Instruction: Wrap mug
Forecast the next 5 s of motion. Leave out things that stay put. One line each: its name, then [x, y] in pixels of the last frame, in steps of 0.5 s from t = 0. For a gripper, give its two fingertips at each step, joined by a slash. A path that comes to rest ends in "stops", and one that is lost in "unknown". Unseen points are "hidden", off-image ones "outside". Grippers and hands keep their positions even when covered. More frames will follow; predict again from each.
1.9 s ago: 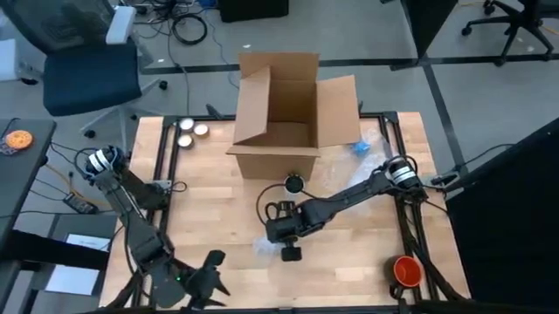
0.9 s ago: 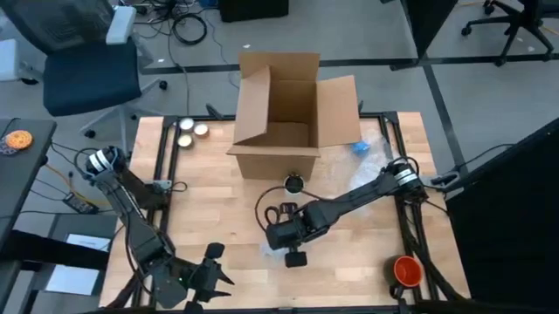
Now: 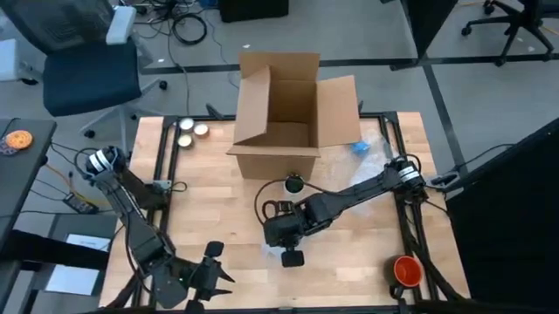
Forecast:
clear bubble wrap sheet: [281, 241] [282, 241] [284, 239] [293, 238] [295, 237] [296, 239] [299, 242] [302, 241] [304, 240] [302, 233] [298, 228]
left gripper: [235, 282]/[232, 292] [235, 282]/[232, 292] [235, 277]/[232, 288] [235, 271]/[233, 281] [236, 267]/[234, 277] [238, 260]/[237, 270] [239, 259]/[238, 268] [239, 257]/[239, 267] [240, 256]/[239, 265] [241, 255]/[240, 265] [244, 252]/[244, 261]
right gripper: [280, 237]/[279, 232] [283, 238]/[282, 235] [288, 235]/[287, 232] [294, 232]/[293, 230] [293, 233]/[292, 230] [294, 236]/[293, 233] [297, 240]/[297, 237] [300, 244]/[300, 241] [301, 242]/[300, 239] [301, 232]/[299, 230] [296, 227]/[294, 225]

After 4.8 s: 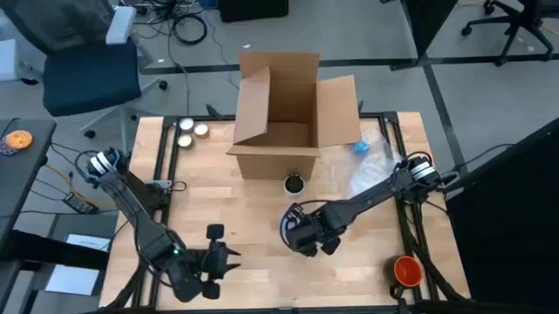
clear bubble wrap sheet: [300, 229] [293, 226] [291, 225] [290, 224] [293, 225] [297, 226] [298, 227] stops
left gripper: [241, 255]/[241, 264] [249, 248]/[249, 256] [249, 245]/[249, 254] [248, 244]/[248, 252] [248, 243]/[248, 252] [250, 244]/[250, 252] [257, 245]/[257, 254] [262, 246]/[262, 255] [259, 241]/[259, 249] stops
right gripper: [300, 229]/[298, 227] [291, 224]/[289, 222] [286, 222]/[284, 220] [283, 224]/[280, 221] [287, 227]/[283, 222] [293, 228]/[290, 223] [289, 228]/[288, 222] [285, 228]/[285, 222] [284, 228]/[284, 222] [287, 229]/[287, 224] [288, 230]/[288, 225]

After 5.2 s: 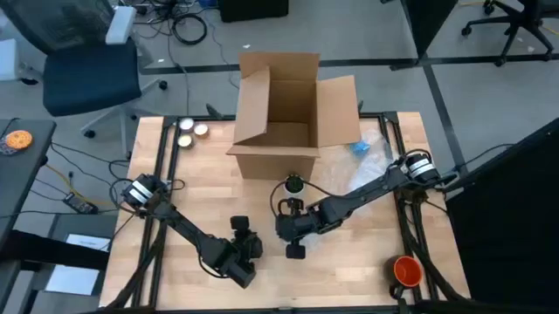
clear bubble wrap sheet: [300, 230] [302, 230] [303, 230] [310, 234] [314, 236] stops
right gripper: [288, 230]/[288, 226] [293, 230]/[293, 226] [292, 229]/[292, 225] [298, 230]/[298, 227] [302, 232]/[302, 228] stops

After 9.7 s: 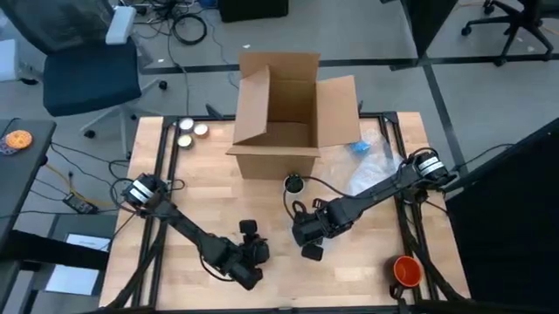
left gripper: [266, 240]/[266, 249] [267, 240]/[267, 249] [270, 241]/[271, 250] [272, 242]/[273, 251] [273, 242]/[274, 251] [277, 244]/[278, 252] [284, 246]/[284, 255] [289, 249]/[289, 257] [283, 248]/[283, 257] [283, 249]/[283, 259] [297, 256]/[298, 265]

